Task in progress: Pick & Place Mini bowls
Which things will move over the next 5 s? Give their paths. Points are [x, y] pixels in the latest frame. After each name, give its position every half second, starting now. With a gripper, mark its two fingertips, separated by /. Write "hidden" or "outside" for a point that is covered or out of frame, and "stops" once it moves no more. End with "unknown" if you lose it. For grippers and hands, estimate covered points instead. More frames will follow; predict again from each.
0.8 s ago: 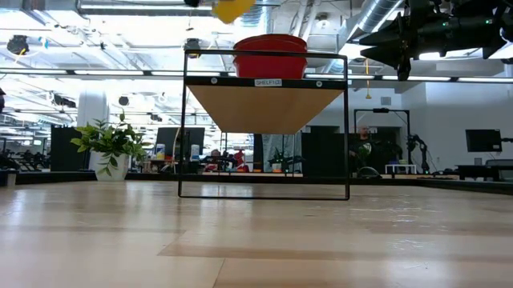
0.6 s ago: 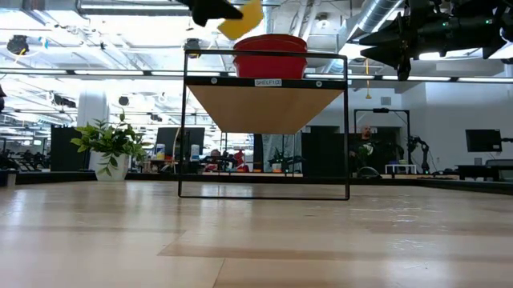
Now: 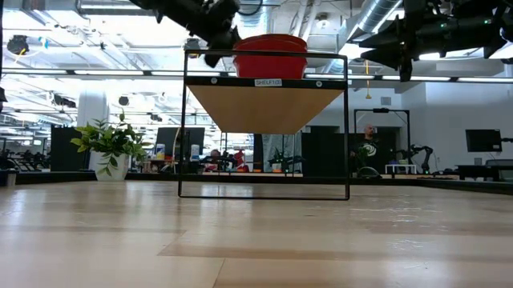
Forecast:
robot's left gripper: [256, 56]/[256, 56] [252, 66]/[252, 66] [255, 75]/[255, 75] [250, 79]/[250, 79] [250, 84]/[250, 84] [250, 93]/[249, 93] [251, 92]/[250, 92] [251, 80]/[248, 82] [238, 38]/[237, 37] [194, 28]/[194, 24] [176, 19]/[174, 13]
robot's right gripper: [358, 46]/[359, 54] [358, 49]/[360, 57] [358, 49]/[360, 57] [358, 49]/[360, 57] [358, 49]/[360, 57] [358, 49]/[360, 57] [358, 49]/[360, 57] [358, 49]/[360, 57] [358, 49]/[360, 57] [360, 62]/[361, 70] [360, 62]/[362, 70]

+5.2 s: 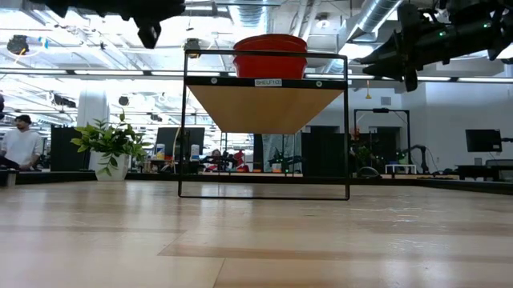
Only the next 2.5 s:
robot's left gripper: [184, 9]/[181, 2] [159, 1]/outside [128, 15]/[123, 7] [127, 35]/[121, 29] [137, 58]/[134, 53] [136, 55]/[132, 50]
robot's right gripper: [360, 62]/[362, 70] [360, 61]/[361, 69] [371, 48]/[372, 56] [374, 50]/[375, 59] [375, 60]/[377, 67] [392, 51]/[392, 58]

